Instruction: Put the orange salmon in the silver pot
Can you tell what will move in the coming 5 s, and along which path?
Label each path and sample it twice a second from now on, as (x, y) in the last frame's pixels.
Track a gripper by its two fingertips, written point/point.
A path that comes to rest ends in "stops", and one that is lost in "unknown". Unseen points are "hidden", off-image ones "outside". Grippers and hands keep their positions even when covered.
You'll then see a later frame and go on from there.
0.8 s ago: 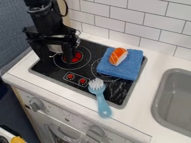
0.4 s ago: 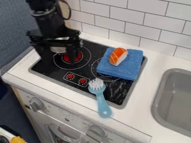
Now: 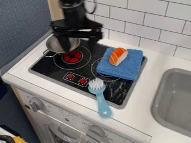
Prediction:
orange salmon sushi: (118, 56) (118, 56) (118, 56) (118, 56) (118, 53) (100, 39) (76, 28) (68, 34) (67, 39) (63, 44) (63, 45)
black robot gripper: (67, 51)/(92, 51) (96, 49)/(118, 54) (110, 50)/(130, 56) (111, 54)/(130, 60) (112, 53)/(127, 58) (94, 40)/(108, 43) (68, 31)/(83, 32) (61, 38)/(75, 38) (60, 42)/(74, 42) (55, 42)/(72, 43) (52, 34)/(73, 36)

